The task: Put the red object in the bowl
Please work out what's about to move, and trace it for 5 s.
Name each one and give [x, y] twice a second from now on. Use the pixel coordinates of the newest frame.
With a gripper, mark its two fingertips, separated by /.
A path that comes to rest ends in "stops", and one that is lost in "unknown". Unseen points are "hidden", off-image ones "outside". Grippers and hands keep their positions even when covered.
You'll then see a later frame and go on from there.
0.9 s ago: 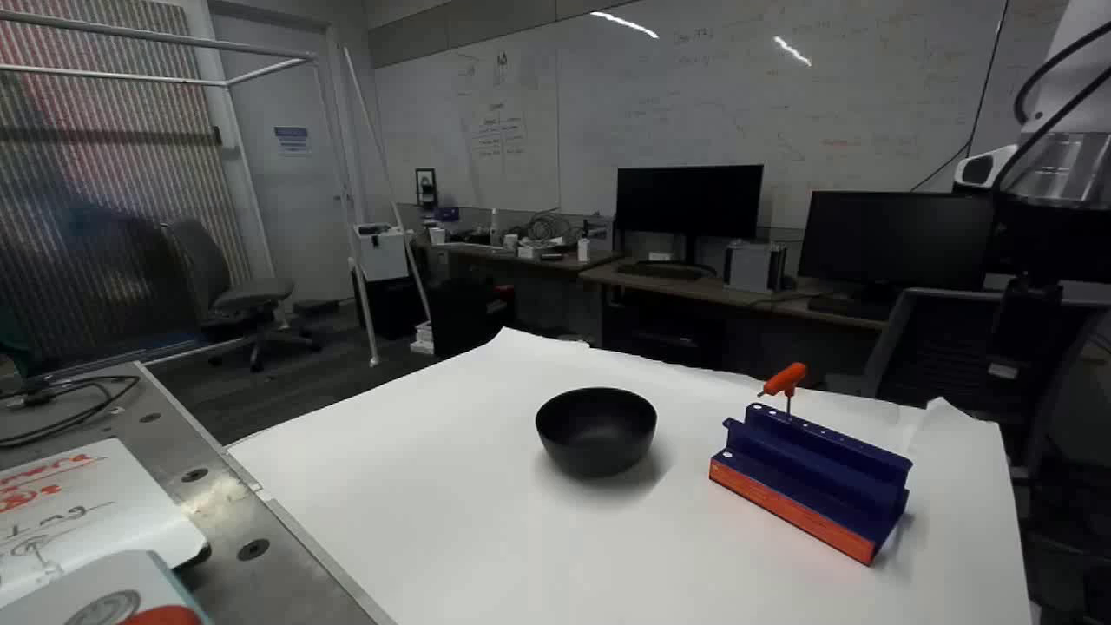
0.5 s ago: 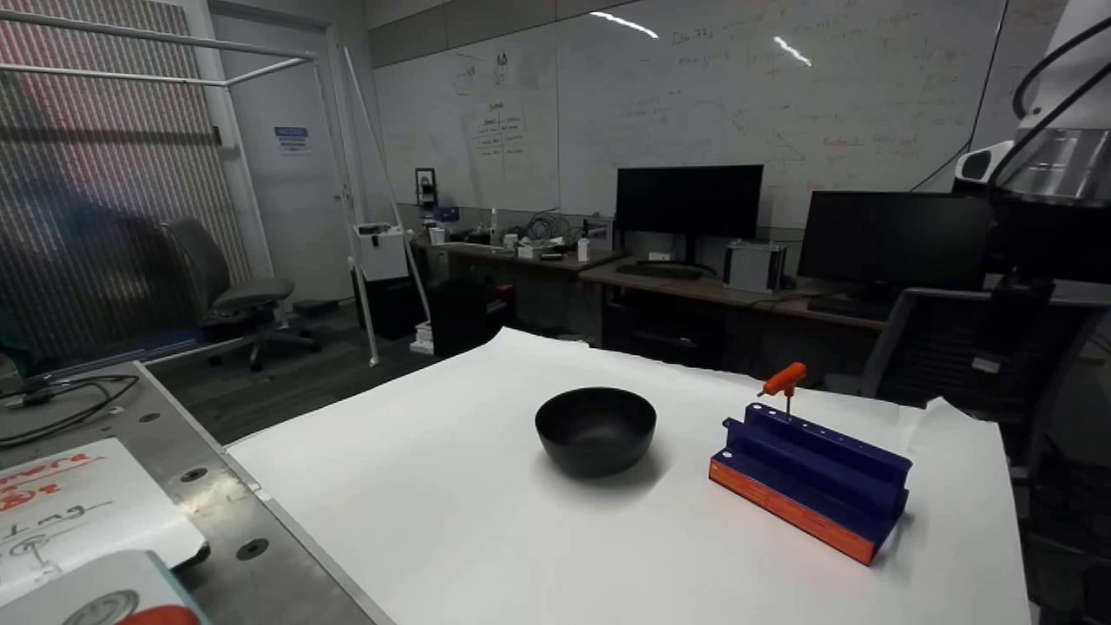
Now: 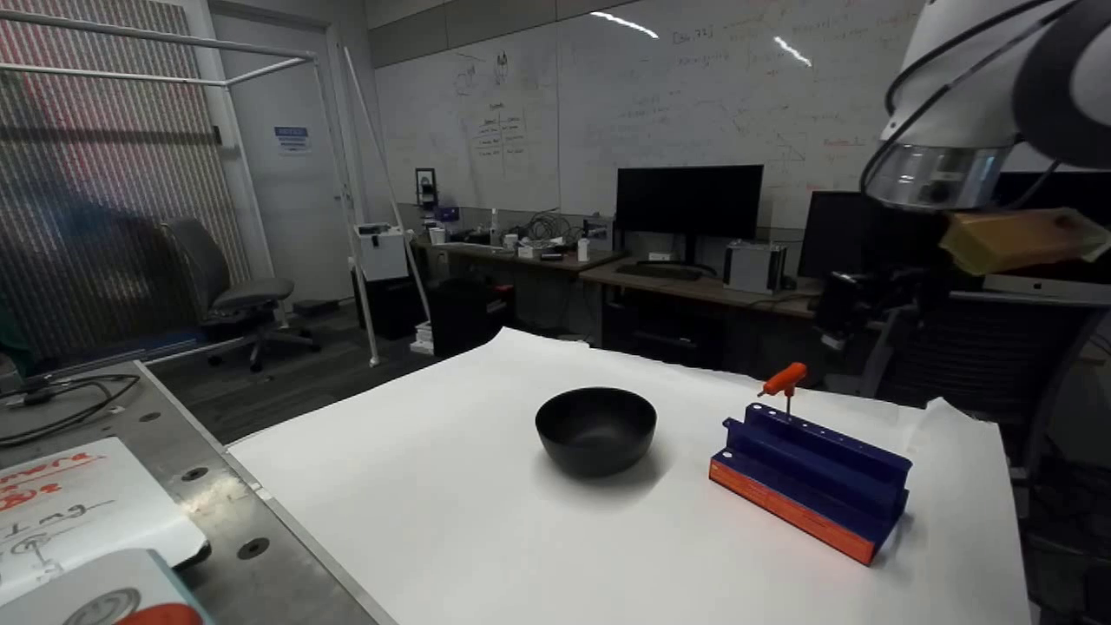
red T-handle hex key: [786, 389] [786, 389] [786, 389] [781, 382] [794, 340] [774, 288] [686, 309] [622, 377] [630, 412] [641, 433] [649, 446]
gripper: [893, 350]/[835, 367] [818, 357]/[750, 362] [813, 398]/[766, 398] [784, 406]/[772, 406] [809, 350]/[796, 351] [783, 293]/[770, 293] [682, 316]/[671, 313] [615, 387]/[606, 383] [625, 422]/[614, 418] [637, 419]/[597, 402] [670, 374]/[613, 359]

